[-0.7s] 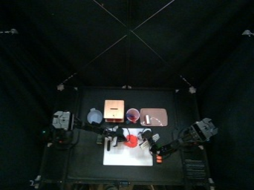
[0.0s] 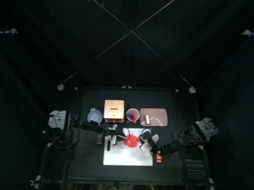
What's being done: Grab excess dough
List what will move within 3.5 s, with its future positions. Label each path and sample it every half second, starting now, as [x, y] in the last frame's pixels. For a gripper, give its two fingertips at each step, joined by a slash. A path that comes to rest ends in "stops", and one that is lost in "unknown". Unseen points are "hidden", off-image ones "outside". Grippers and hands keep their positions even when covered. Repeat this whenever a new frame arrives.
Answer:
robot's left gripper: [126, 135]/[125, 142] [126, 135]/[125, 142] [127, 134]/[126, 141] [129, 131]/[129, 140] [129, 134]/[128, 143] stops

